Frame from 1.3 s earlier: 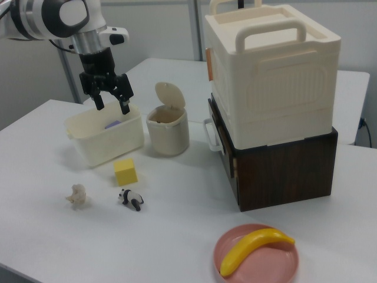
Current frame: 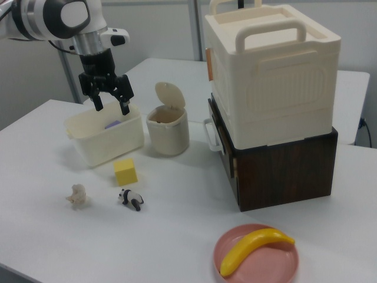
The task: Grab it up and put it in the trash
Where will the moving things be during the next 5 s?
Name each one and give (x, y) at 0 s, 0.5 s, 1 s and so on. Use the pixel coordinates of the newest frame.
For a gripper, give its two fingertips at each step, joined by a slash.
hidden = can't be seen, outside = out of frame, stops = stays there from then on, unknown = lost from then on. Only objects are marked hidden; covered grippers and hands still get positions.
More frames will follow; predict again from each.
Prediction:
crumpled white paper ball: (77, 195) (77, 195) (77, 195) (77, 195) (77, 195) (77, 192) (77, 188) (100, 165) (128, 136) (157, 107) hidden
gripper: (126, 113)/(102, 110) (125, 117)/(100, 114) (121, 125)/(96, 122) (109, 142)/(83, 140) (91, 170)/(67, 168) (86, 191)/(66, 190) (80, 196)/(75, 196) (88, 142)/(85, 142) (129, 105)/(127, 105) (161, 106)/(158, 105) (166, 104)/(150, 96)

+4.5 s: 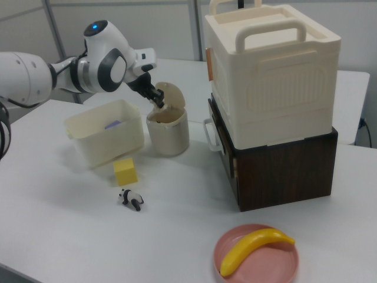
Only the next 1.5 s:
gripper: (162, 106)/(159, 105) (165, 104)/(149, 96) (134, 107)/(115, 102) (129, 112)/(109, 106)

